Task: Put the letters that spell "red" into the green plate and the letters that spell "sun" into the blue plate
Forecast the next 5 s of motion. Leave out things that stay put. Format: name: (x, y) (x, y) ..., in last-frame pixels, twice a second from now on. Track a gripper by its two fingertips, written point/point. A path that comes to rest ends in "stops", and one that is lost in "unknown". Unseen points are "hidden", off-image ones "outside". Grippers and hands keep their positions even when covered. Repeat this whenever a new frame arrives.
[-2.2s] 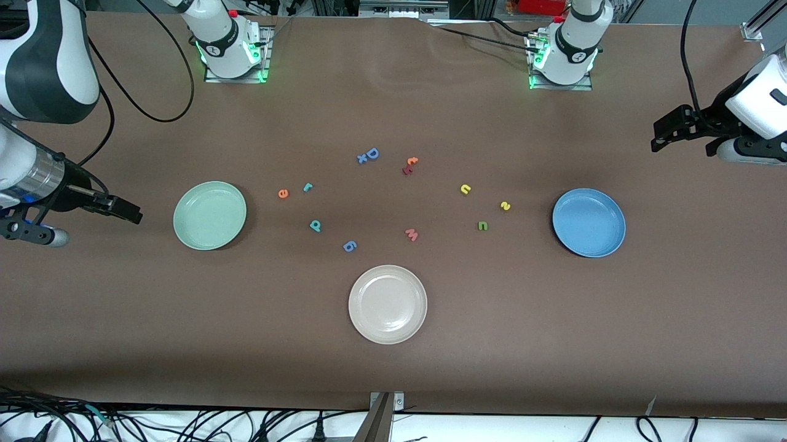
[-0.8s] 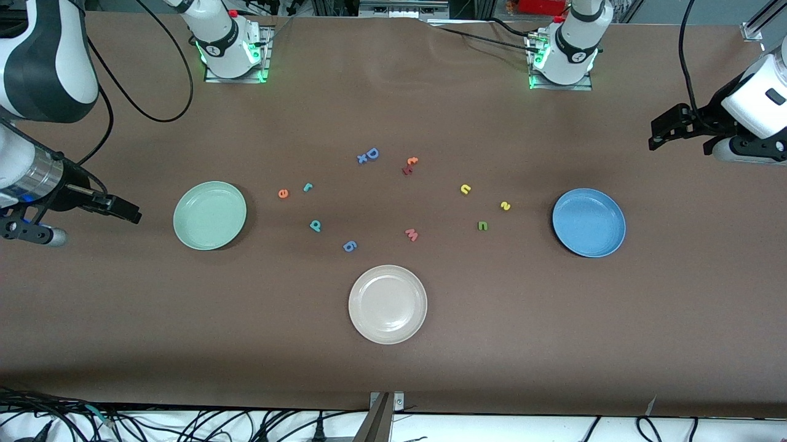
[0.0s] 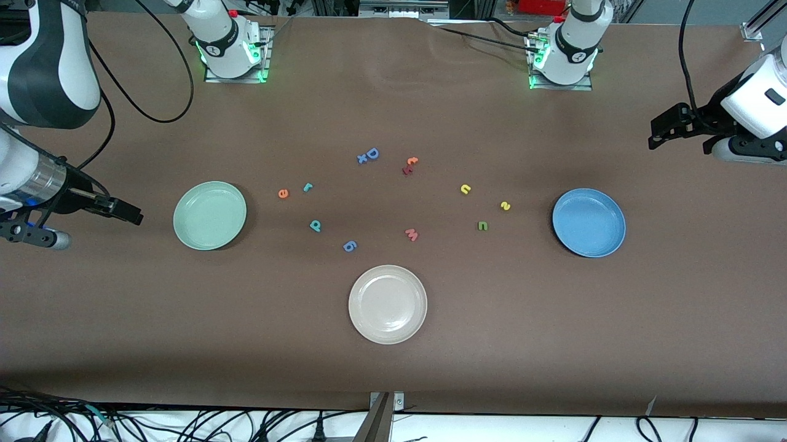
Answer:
robot's left gripper: (651, 144)/(701, 148) (651, 144)/(701, 148) (651, 144)/(701, 148) (651, 144)/(701, 148) (651, 144)/(701, 148) (650, 144)/(700, 148) (650, 145)/(700, 150) (655, 154)/(705, 158) (650, 156)/(699, 161) (596, 176)/(640, 184) (531, 202)/(568, 213)
robot's right gripper: (99, 210)/(139, 221) (99, 210)/(139, 221) (100, 212)/(140, 223) (95, 212)/(134, 223) (95, 213)/(134, 224) (102, 214)/(141, 225) (106, 214)/(145, 225) (113, 214)/(152, 223) (118, 212)/(157, 222) (122, 212)/(161, 220) (127, 211)/(166, 219)

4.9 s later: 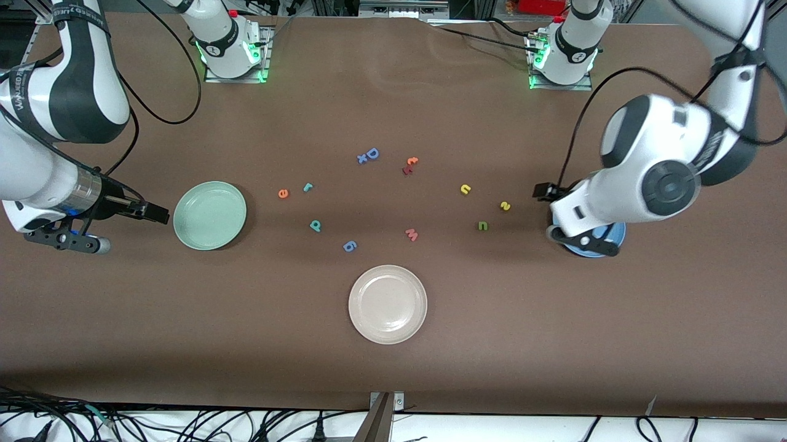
green letter u: (482, 226) hidden hidden hidden hidden hidden hidden hidden hidden (564, 225) (564, 225)
robot's left gripper: (543, 196)/(581, 207) (499, 224)/(534, 229) (474, 221)/(507, 222) (471, 223)/(501, 224) (471, 227)/(489, 228) (481, 220)/(490, 220) (523, 224)/(532, 226) (564, 228)/(573, 231) (555, 223)/(582, 230) (503, 211)/(536, 208) (495, 218)/(525, 210)
robot's right gripper: (126, 211)/(166, 220) (130, 211)/(169, 218) (142, 209)/(180, 218) (204, 215)/(241, 223) (266, 227)/(299, 235) (291, 230)/(321, 234) (301, 226)/(331, 227) (304, 227)/(329, 226) (309, 228)/(322, 227) (310, 228)/(320, 228) (281, 228)/(291, 228)

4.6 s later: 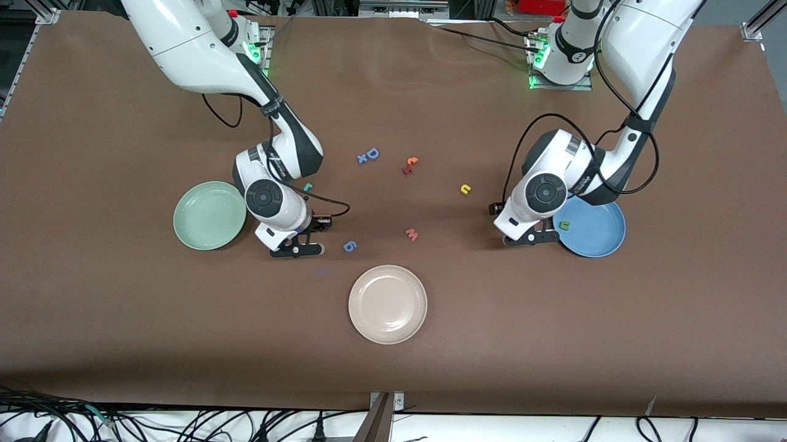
robot's left gripper: (500, 210)/(532, 207) (495, 217)/(525, 209) (488, 211)/(517, 201) (495, 208)/(507, 204) (500, 206)/(507, 204) (523, 201)/(531, 200) (566, 205)/(574, 205) (562, 204)/(584, 205) (537, 202)/(569, 202) (488, 194)/(520, 188) (455, 195)/(484, 185)
robot's right gripper: (310, 228)/(320, 228) (272, 228)/(283, 228) (212, 227)/(223, 227) (192, 221)/(202, 220) (188, 218)/(202, 218) (193, 216)/(224, 218) (237, 203)/(266, 208) (261, 196)/(287, 204) (267, 193)/(292, 201) (272, 190)/(295, 197) (278, 192)/(291, 196)

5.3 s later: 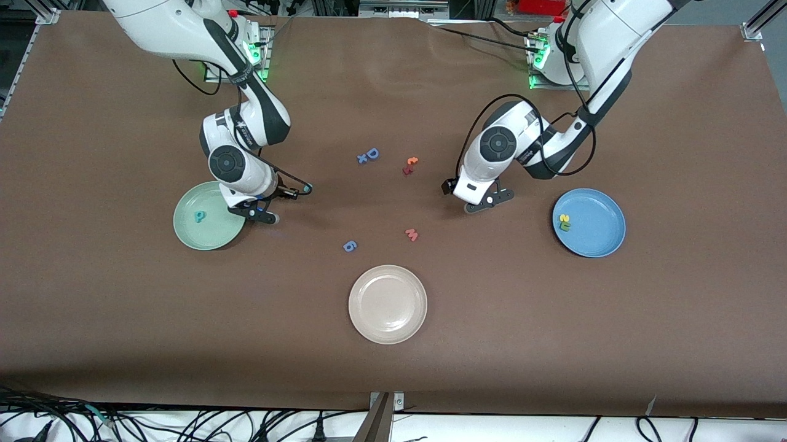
robot's left gripper: (451, 190)/(480, 180) (455, 192)/(479, 183) (462, 191)/(471, 188) (470, 199)/(479, 195) (524, 201)/(535, 199) (587, 209)/(598, 210) (585, 217)/(595, 219) (578, 217)/(598, 222) (583, 201)/(621, 211) (617, 204)/(663, 212) (632, 198)/(678, 200)
robot's right gripper: (280, 192)/(289, 195) (278, 194)/(287, 196) (240, 202)/(249, 205) (209, 200)/(218, 202) (207, 200)/(216, 201) (199, 201)/(222, 204) (230, 196)/(254, 203) (273, 182)/(297, 193) (289, 182)/(311, 195) (292, 179)/(313, 191) (297, 178)/(314, 188)

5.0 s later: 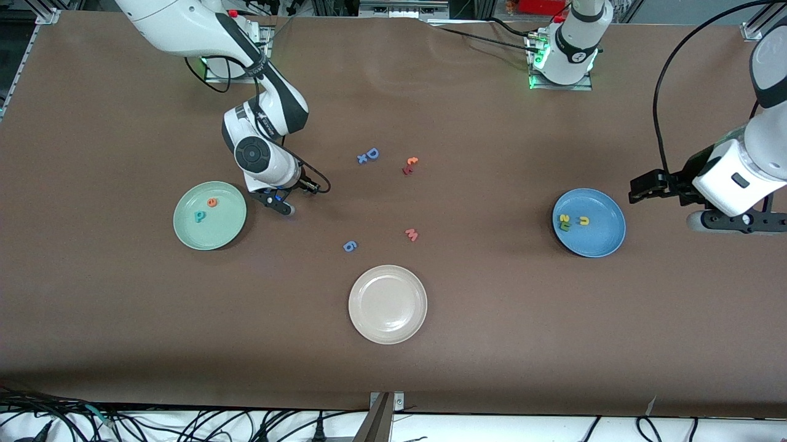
robot's left gripper: (631, 197)/(678, 199) (612, 173)/(659, 176) (605, 151)/(653, 155) (607, 144)/(655, 147) (605, 140)/(653, 144) (605, 134)/(653, 138) (606, 133)/(654, 137) (606, 154)/(653, 157) (607, 155)/(655, 158) (610, 151)/(659, 155) (626, 146)/(677, 149)
robot's right gripper: (298, 179)/(314, 187) (302, 181)/(311, 186) (304, 182)/(309, 185) (304, 182)/(309, 184) (292, 179)/(297, 182) (234, 194)/(240, 196) (222, 202)/(227, 203) (215, 202)/(234, 207) (192, 203)/(224, 210) (148, 184)/(189, 192) (103, 176)/(147, 183)

